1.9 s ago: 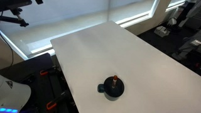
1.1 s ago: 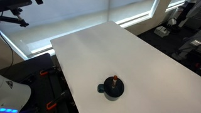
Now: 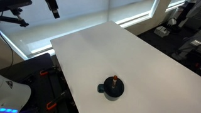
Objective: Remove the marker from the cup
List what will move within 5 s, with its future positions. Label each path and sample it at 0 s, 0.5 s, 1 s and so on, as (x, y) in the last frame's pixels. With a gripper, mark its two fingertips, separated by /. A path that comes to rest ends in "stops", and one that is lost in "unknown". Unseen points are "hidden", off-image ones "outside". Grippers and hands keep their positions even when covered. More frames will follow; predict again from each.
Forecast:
gripper: (57, 17)/(52, 10) (74, 24)/(71, 17) (75, 25)/(72, 17) (85, 35)/(84, 27) (95, 40)/(95, 31) (95, 42)/(95, 32) (100, 52)/(102, 42) (106, 60)/(109, 50) (109, 66)/(114, 55) (108, 67)/(114, 57) (109, 75)/(115, 64)

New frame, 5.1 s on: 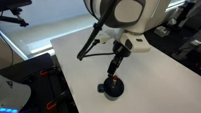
red-capped marker: (114, 82) (114, 82) (114, 82) (114, 82) (114, 82) (114, 82) (114, 82) (113, 85) (115, 84) (120, 78) (124, 74)
dark teal mug: (112, 89) (112, 89) (112, 89) (112, 89) (112, 89) (112, 89) (112, 89) (111, 90) (114, 88) (119, 83) (124, 78)
gripper: (111, 76)/(116, 66) (114, 79)/(119, 68) (113, 80)/(119, 69) (112, 81)/(118, 70) (114, 84)/(119, 73) (114, 85)/(119, 75) (113, 86)/(119, 75) (114, 84)/(117, 79) (115, 83)/(116, 80) (117, 81)/(119, 77) (125, 74)/(126, 70)

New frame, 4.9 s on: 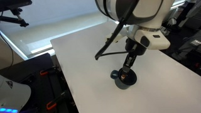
red-capped marker: (124, 74) (124, 72) (124, 74) (124, 74) (125, 75) (127, 77) (128, 77) stops
gripper: (125, 74)/(126, 71) (124, 74)/(125, 71) (121, 77)/(125, 68) (121, 78)/(124, 67) (121, 79)/(123, 68) (119, 80)/(120, 74) (120, 79)/(121, 75) (129, 75)/(130, 65) (133, 74)/(133, 62) (136, 80)/(137, 68) (135, 83)/(136, 73)

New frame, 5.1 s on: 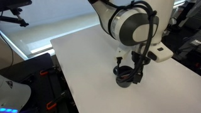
red-capped marker: (129, 76) (129, 76) (129, 76) (129, 76) (129, 76) (129, 76) (129, 77) (129, 77) (128, 73) (140, 70) (154, 71)
gripper: (135, 83)/(136, 73) (136, 83)/(136, 73) (136, 83)/(137, 71) (136, 81)/(136, 72) (136, 81)/(136, 72) (136, 80)/(136, 73) (136, 79)/(136, 76) (136, 79)/(136, 76) (138, 73)/(138, 70) (151, 62)/(152, 59) (166, 72)/(167, 68)

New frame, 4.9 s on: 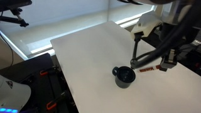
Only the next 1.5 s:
red-capped marker: (151, 68) (160, 86) (148, 94) (139, 93)
gripper: (164, 69)/(164, 66) (179, 92)/(180, 88) (159, 100)/(160, 96) (147, 98)/(149, 95)

